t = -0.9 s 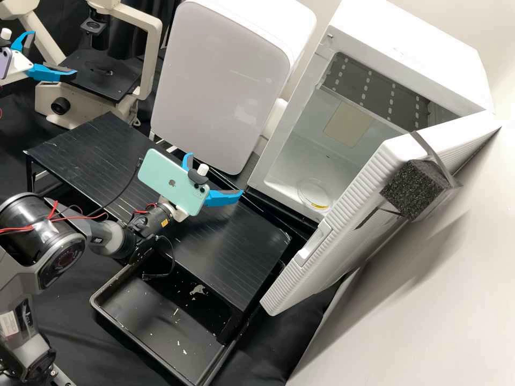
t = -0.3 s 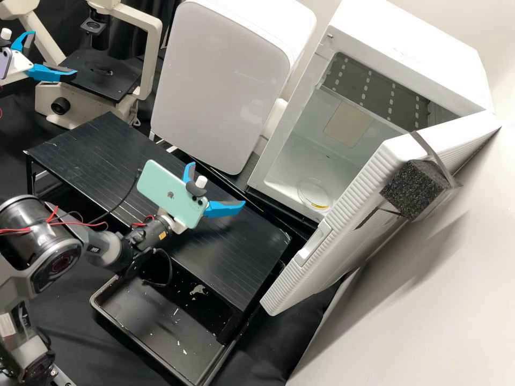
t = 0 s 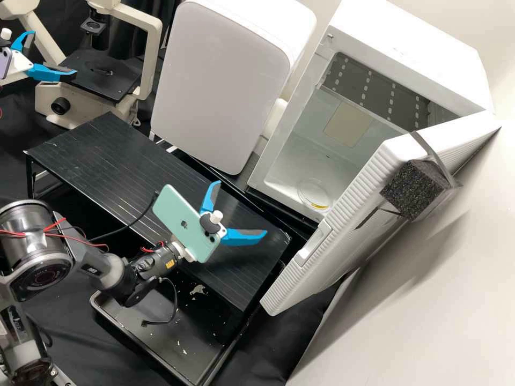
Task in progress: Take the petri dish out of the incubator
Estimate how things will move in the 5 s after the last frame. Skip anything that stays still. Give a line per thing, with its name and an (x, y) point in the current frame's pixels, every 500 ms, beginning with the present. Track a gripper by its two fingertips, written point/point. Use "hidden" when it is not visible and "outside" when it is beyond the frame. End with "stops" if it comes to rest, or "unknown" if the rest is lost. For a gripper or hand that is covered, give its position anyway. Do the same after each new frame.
clear petri dish: (315, 195) (315, 195) (315, 195) (315, 195) (315, 195) (315, 195) (315, 195) (315, 195) (313, 195) (295, 200) (246, 203)
right gripper: (220, 181)/(267, 232) (265, 182)/(308, 237) (279, 175)/(322, 226) (287, 172)/(326, 223) (292, 172)/(328, 222) (297, 173)/(329, 220) (303, 175)/(330, 215) (306, 176)/(332, 211) (304, 176)/(331, 208) (286, 182)/(314, 213) (234, 184)/(265, 216)

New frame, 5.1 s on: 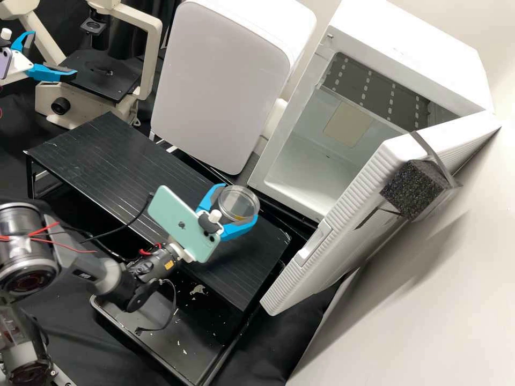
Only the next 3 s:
clear petri dish: (238, 203) (181, 190) (160, 187) (172, 195) (176, 198) (172, 198) (170, 198)
right gripper: (225, 184)/(257, 216) (163, 173)/(203, 197) (141, 173)/(182, 191) (153, 179)/(193, 199) (158, 182)/(198, 203) (152, 182)/(194, 204) (149, 182)/(192, 204)

